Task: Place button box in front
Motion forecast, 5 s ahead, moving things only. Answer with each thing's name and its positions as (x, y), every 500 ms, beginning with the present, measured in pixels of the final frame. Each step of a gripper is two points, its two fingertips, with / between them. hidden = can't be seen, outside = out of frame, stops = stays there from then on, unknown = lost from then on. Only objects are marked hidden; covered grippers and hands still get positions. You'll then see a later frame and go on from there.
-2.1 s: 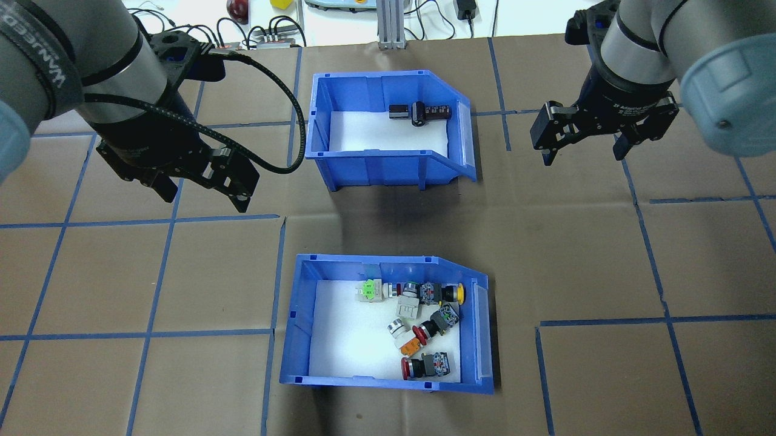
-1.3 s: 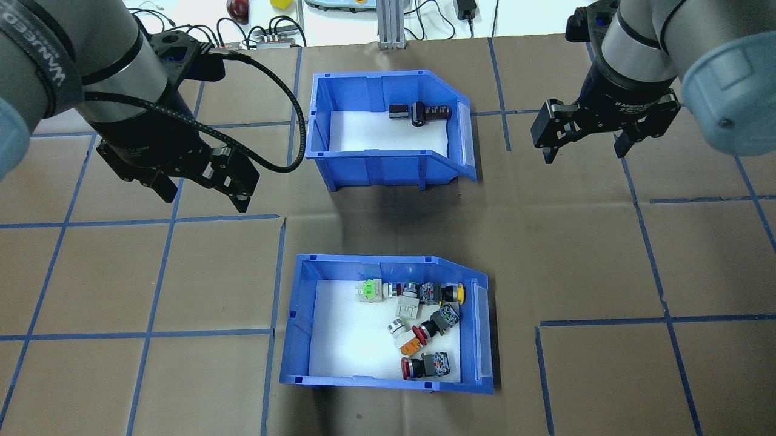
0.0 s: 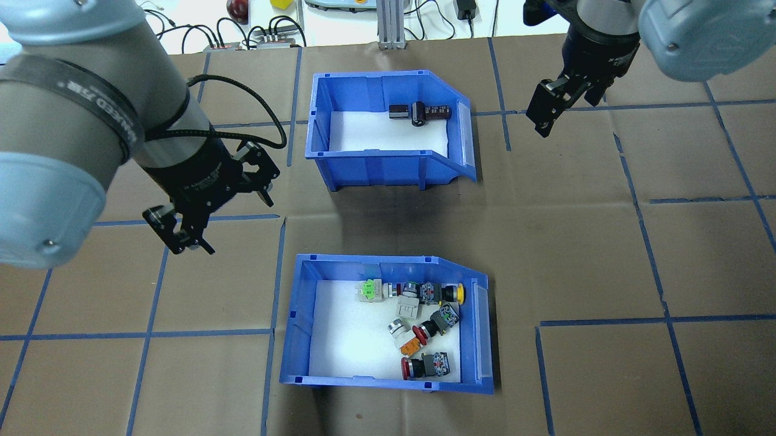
blue bin with push buttons: (388, 322) (388, 322) (388, 322) (388, 322) (388, 322) (388, 322) (388, 322) (388, 322) (388, 322) (386, 309) (379, 259)
blue bin with dark capacitors: (390, 130) (390, 130) (390, 130) (390, 130) (390, 130) (390, 130) (390, 129) (400, 117) (441, 84) (521, 75) (587, 94)
robot's left gripper: (211, 245)/(265, 204) (261, 337)/(297, 281) (302, 399)/(326, 336) (325, 407)/(339, 345) (346, 413)/(355, 355) (361, 397)/(365, 356) (361, 398)/(365, 357) (363, 394)/(366, 361) (373, 384)/(373, 381) (371, 378)/(371, 378) (359, 314)/(359, 314)
robot's right gripper: (543, 133)/(589, 104) (524, 117)/(549, 80) (488, 93)/(497, 53) (412, 113)/(412, 74) (376, 148)/(373, 111) (367, 171)/(366, 146) (370, 172)/(370, 169) (370, 147)/(370, 145) (423, 107)/(423, 106) (513, 106)/(513, 105) (586, 124)/(586, 123)

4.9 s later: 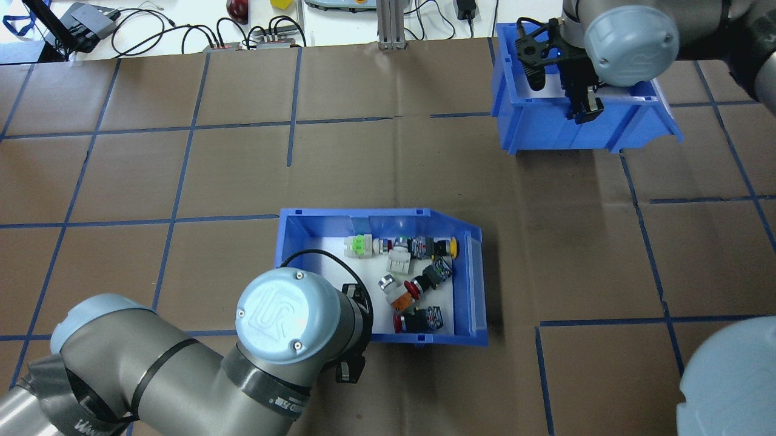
blue bin with push buttons: (381, 276) (373, 192) (378, 139) (394, 124) (400, 130) stops
blue bin with dark capacitors: (582, 88) (608, 119) (614, 144) (613, 161) (614, 176) (611, 202) (598, 229) (565, 246) (502, 246) (454, 253) (449, 261)
robot's left gripper: (363, 334)/(363, 334) (343, 243)/(343, 243) (364, 177)/(364, 177) (382, 164)/(382, 164) (386, 167)/(386, 167) (385, 178)/(386, 159) (381, 174)/(383, 147) (368, 161)/(374, 135) (291, 176)/(330, 134) (228, 198)/(293, 183) (190, 207)/(253, 212)
robot's right gripper: (575, 119)/(574, 118) (610, 150)/(609, 148) (612, 189)/(611, 187) (614, 204)/(613, 202) (615, 220)/(614, 219) (616, 250)/(615, 248) (602, 282)/(601, 280) (553, 301)/(552, 299) (486, 301)/(486, 299) (435, 307)/(434, 305) (429, 322)/(428, 310)

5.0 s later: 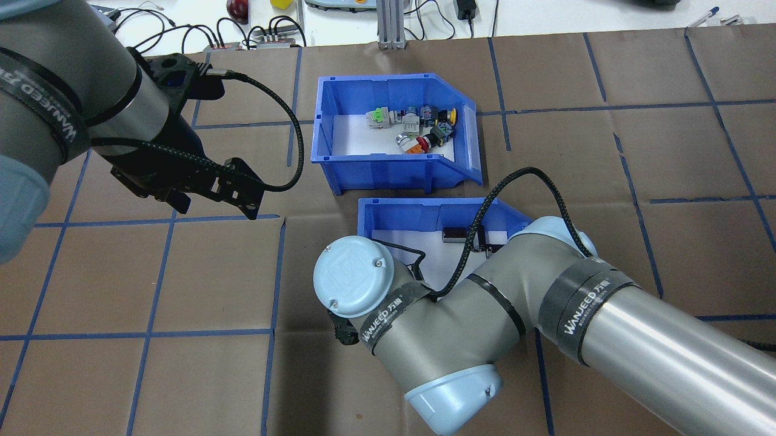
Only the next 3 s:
robot's left gripper: (190, 207)/(253, 213) (184, 207)/(247, 215) (183, 200)/(245, 209) stops
robot's right gripper: (430, 326)/(427, 307) (424, 347)/(418, 291) (439, 343)/(434, 283) (492, 282)/(501, 224) (523, 195)/(563, 150) (543, 158)/(603, 138) (544, 156)/(607, 149)

